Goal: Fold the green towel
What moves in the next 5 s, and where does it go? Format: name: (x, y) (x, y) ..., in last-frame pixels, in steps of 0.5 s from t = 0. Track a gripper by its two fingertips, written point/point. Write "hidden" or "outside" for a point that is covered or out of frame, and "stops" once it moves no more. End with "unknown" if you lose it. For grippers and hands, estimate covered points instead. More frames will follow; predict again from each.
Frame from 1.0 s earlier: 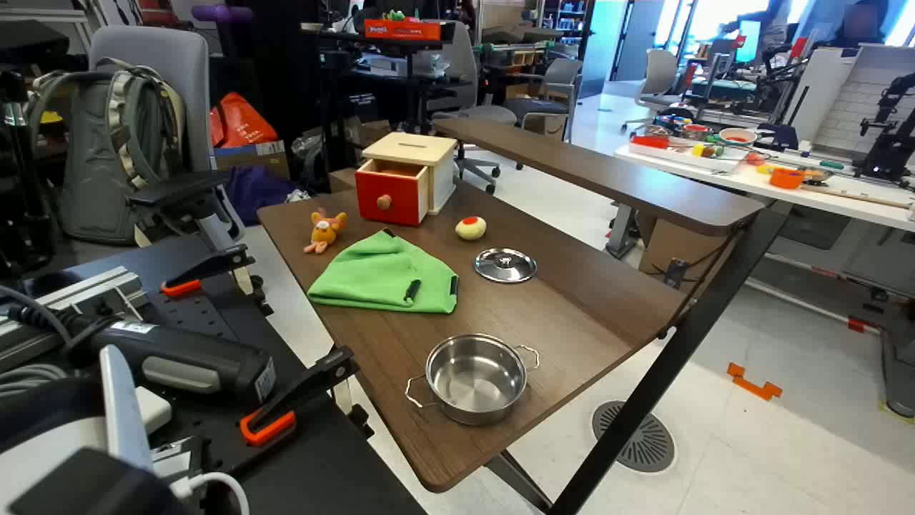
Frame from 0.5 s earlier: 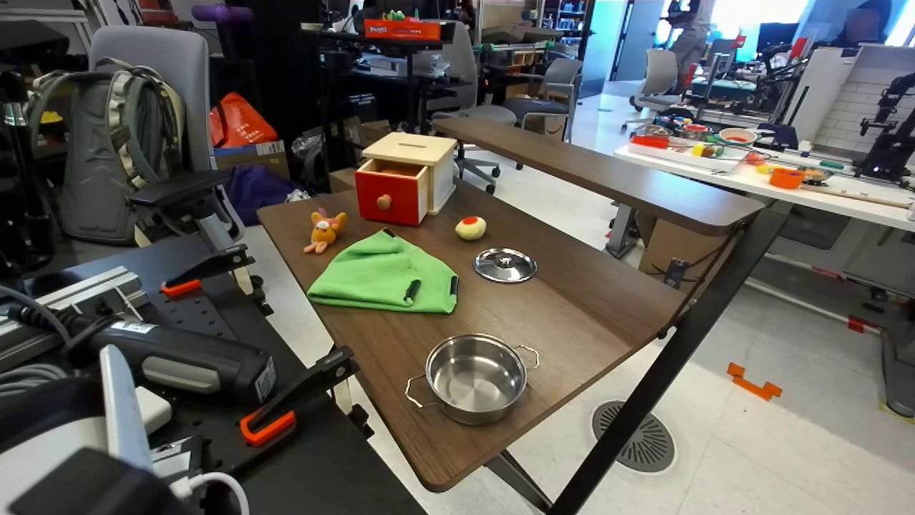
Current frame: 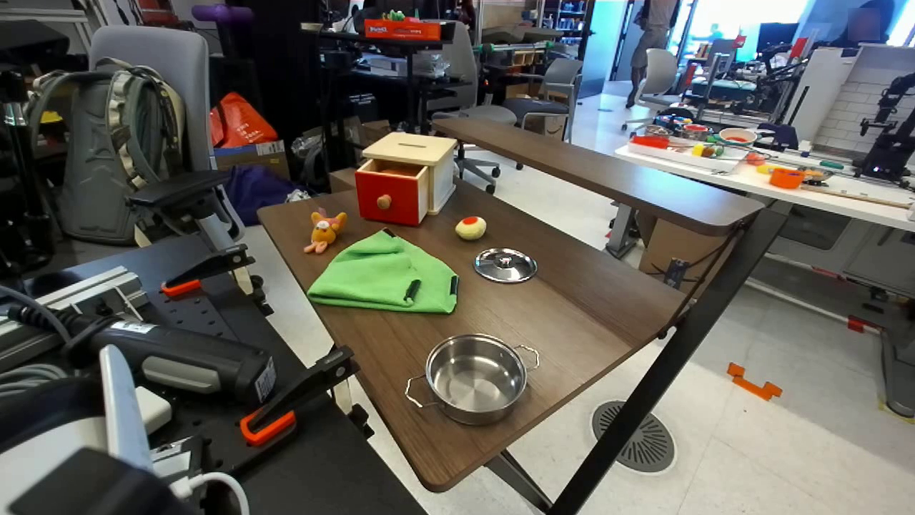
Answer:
gripper: outside outside (379, 92)/(316, 88) (382, 80)/(317, 78) (417, 140)/(342, 138) (444, 196)/(369, 190) (468, 238)/(397, 229) (479, 260)/(417, 249) (482, 281)/(422, 269) (480, 297)/(440, 289) (471, 290)/(465, 289)

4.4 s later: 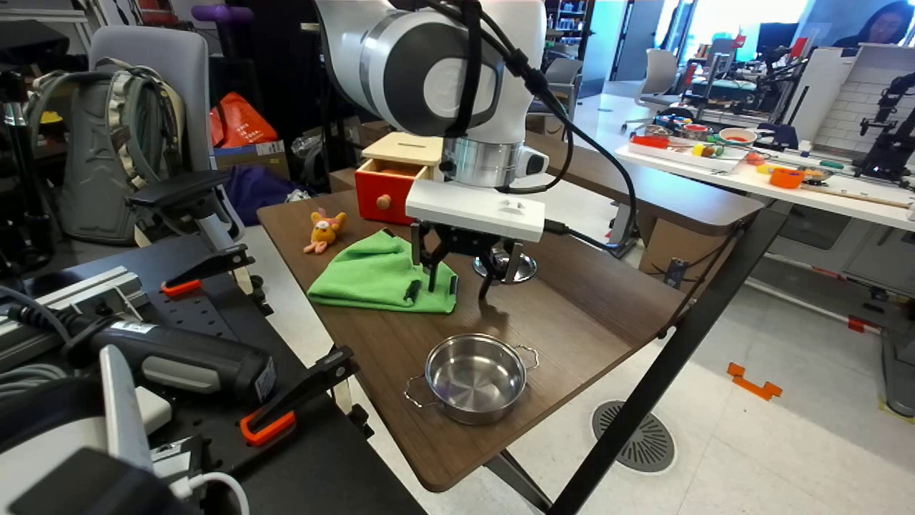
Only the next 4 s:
green towel: (383, 276) (393, 275) (403, 274) (406, 274) (385, 275) (363, 277) stops
gripper: (480, 298)/(433, 288) (473, 292)/(461, 289) (474, 283)/(472, 283) (458, 249)/(456, 249) (414, 244)/(412, 245) (366, 270)/(363, 270) (366, 281)/(346, 280) (386, 272)/(332, 266) (370, 229)/(306, 224)

